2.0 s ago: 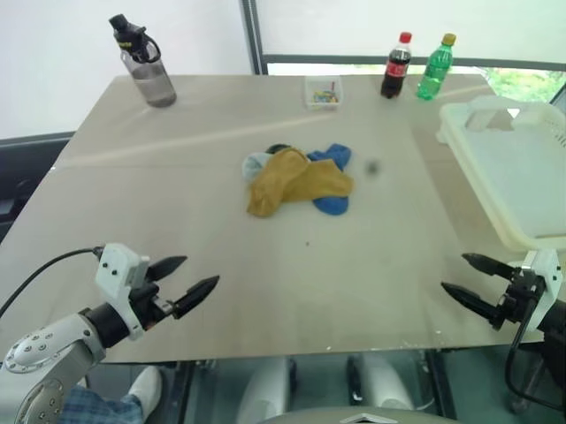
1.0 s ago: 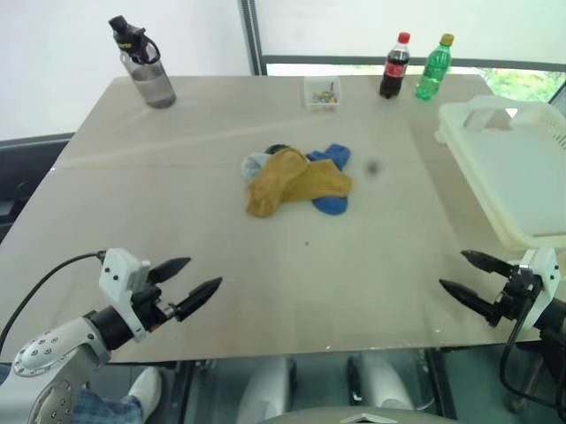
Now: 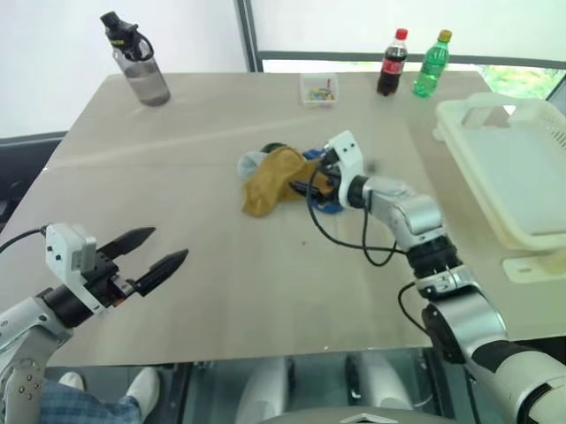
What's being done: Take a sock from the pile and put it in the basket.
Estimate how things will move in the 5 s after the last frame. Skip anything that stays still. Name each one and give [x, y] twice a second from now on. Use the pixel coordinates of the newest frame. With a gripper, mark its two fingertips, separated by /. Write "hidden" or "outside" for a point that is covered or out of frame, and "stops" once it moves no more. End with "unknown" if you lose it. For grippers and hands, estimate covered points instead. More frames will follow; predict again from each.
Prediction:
mustard yellow sock: [270, 180] [262, 181] [259, 182] [257, 181] [276, 188] [337, 228] [333, 230] [329, 231] [317, 234] [298, 246] [300, 246]
mustard yellow sock: [308, 179] [295, 179] [285, 179] [286, 179] [300, 179] stops
left gripper: [156, 228]/[188, 250] [132, 243]/[169, 263] [138, 237]/[176, 259] [149, 232]/[186, 255] [159, 231]/[194, 254] [174, 226]/[204, 249] [194, 226]/[220, 251] [214, 226]/[236, 254] [236, 228]/[253, 259] [258, 223]/[269, 256] [280, 222]/[290, 254]
right gripper: [308, 166]/[289, 184] [291, 162]/[272, 173] [281, 168]/[260, 180] [281, 168]/[277, 171] [308, 185]/[302, 189] [371, 221]/[368, 224] [356, 227]/[353, 230] [341, 233]/[337, 237] [321, 235]/[313, 245] [315, 226]/[292, 262] [331, 222]/[308, 253]

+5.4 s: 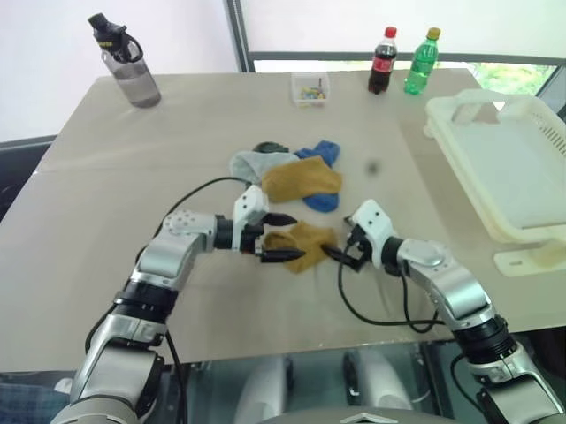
mustard yellow sock: [302, 246] [300, 244] [298, 247] [308, 245] [314, 237] [314, 236] [327, 243] [351, 249] [350, 254] stops
left gripper: [297, 221]/[306, 253] [290, 234]/[288, 269] [280, 253]/[270, 291] [290, 256]/[285, 294] [297, 254]/[291, 292] [301, 252]/[294, 291] [311, 248]/[302, 289] [327, 252]/[313, 294] [333, 259]/[315, 300] [316, 267]/[299, 309] [303, 255]/[292, 296]
right gripper: [344, 218]/[321, 246] [347, 216]/[322, 243] [349, 214]/[324, 240] [377, 229]/[350, 254] [384, 212]/[354, 230] [358, 214]/[339, 227] [362, 233]/[354, 237] [386, 249]/[380, 251] [376, 256]/[371, 259] [385, 253]/[378, 254] [401, 232]/[377, 245]

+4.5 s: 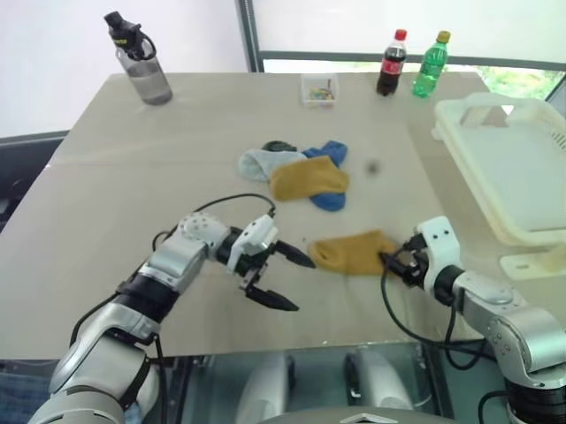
left gripper: [316, 267]/[299, 309] [303, 255]/[292, 296] [293, 257]/[287, 297] [288, 255]/[285, 294] [283, 250]/[282, 288] [272, 235]/[274, 271] [254, 216]/[262, 249] [234, 200]/[247, 233] [228, 200]/[244, 232] [230, 201]/[245, 233] [232, 202]/[246, 235]
right gripper: [385, 253]/[378, 254] [401, 232]/[377, 245] [432, 237]/[408, 252] [420, 233]/[395, 247] [415, 238]/[391, 253] [419, 228]/[394, 244] [406, 206]/[383, 223] [363, 177]/[345, 191] [340, 177]/[334, 180] stops

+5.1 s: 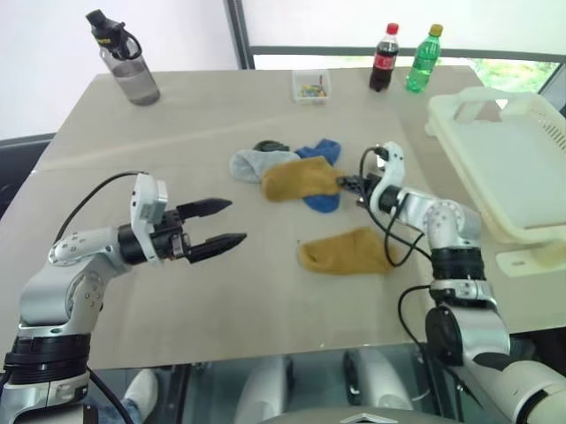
mustard yellow sock: [302, 179] [310, 207] [317, 226] [325, 235] [327, 236] [329, 237] [330, 238] [345, 239] [352, 242] [353, 246] [356, 247]
left gripper: [233, 202]/[247, 235] [247, 203]/[258, 237] [254, 204]/[264, 238] [274, 216]/[285, 243] [285, 226]/[296, 229] [311, 222]/[316, 224] [299, 233]/[303, 235] [311, 236]/[315, 239] [317, 240]/[321, 242] [320, 246]/[323, 249] [323, 248]/[326, 250]
right gripper: [340, 179]/[336, 181] [343, 196]/[341, 199] [344, 210]/[341, 212] [361, 225]/[357, 227] [361, 229]/[357, 231] [359, 224]/[356, 226] [360, 224]/[356, 226] [379, 227]/[376, 228] [386, 230]/[384, 232] [388, 234]/[385, 236] [394, 234]/[389, 236]

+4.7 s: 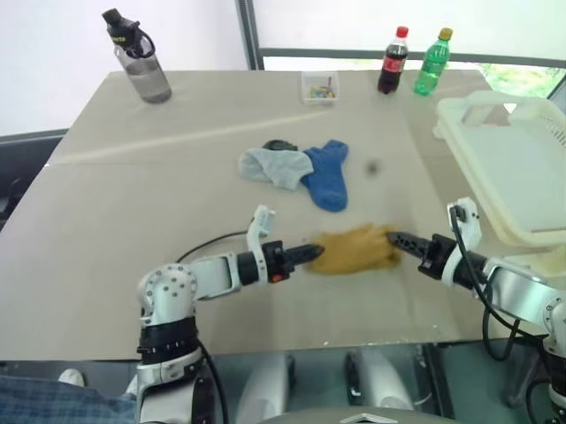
mustard yellow sock: [352, 253] [354, 253] [355, 253] [355, 253] [355, 253] [355, 253] [355, 253] [357, 252] [366, 249] [371, 248] [371, 246]
mustard yellow sock: [355, 246] [357, 248] [357, 248] [357, 248] [356, 248] [356, 248] [356, 248] [357, 248] [364, 245] [369, 245] [369, 242]
left gripper: [322, 247]/[325, 250] [324, 248]/[327, 251] [326, 249]/[329, 251] [326, 250]/[329, 252] [321, 251]/[321, 255] [320, 252]/[318, 257] [336, 251]/[331, 257] [343, 246]/[340, 248] [353, 231]/[350, 234] [363, 230]/[361, 232] [363, 228]/[360, 231]
right gripper: [389, 234]/[386, 236] [397, 235]/[392, 236] [381, 234]/[375, 234] [356, 239]/[352, 238] [354, 237]/[351, 235] stops

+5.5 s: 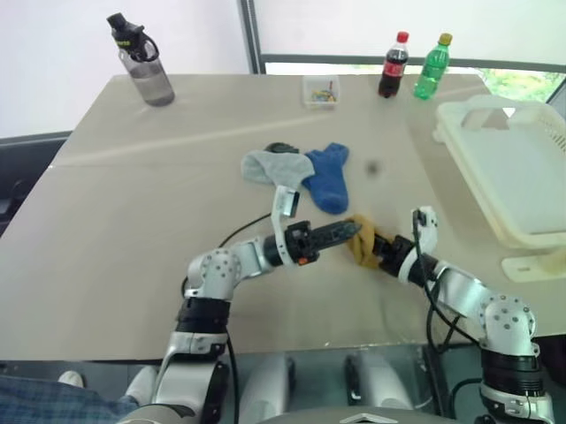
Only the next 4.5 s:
left gripper: [362, 226]/[359, 229] [362, 232]/[359, 235] [362, 233]/[359, 236] [368, 235]/[365, 237] [374, 233]/[372, 236] [378, 232]/[375, 234] [378, 232]/[375, 235] [378, 232]/[375, 235] [378, 233]/[375, 236] [369, 236]/[364, 242]
right gripper: [356, 232]/[352, 232] [362, 230]/[356, 236] [363, 231]/[357, 236] [368, 229]/[362, 232] [380, 228]/[375, 228] [397, 233]/[385, 230] [406, 239]/[381, 238] [399, 238]/[369, 242] [390, 241]/[363, 247] [376, 244]/[369, 246]

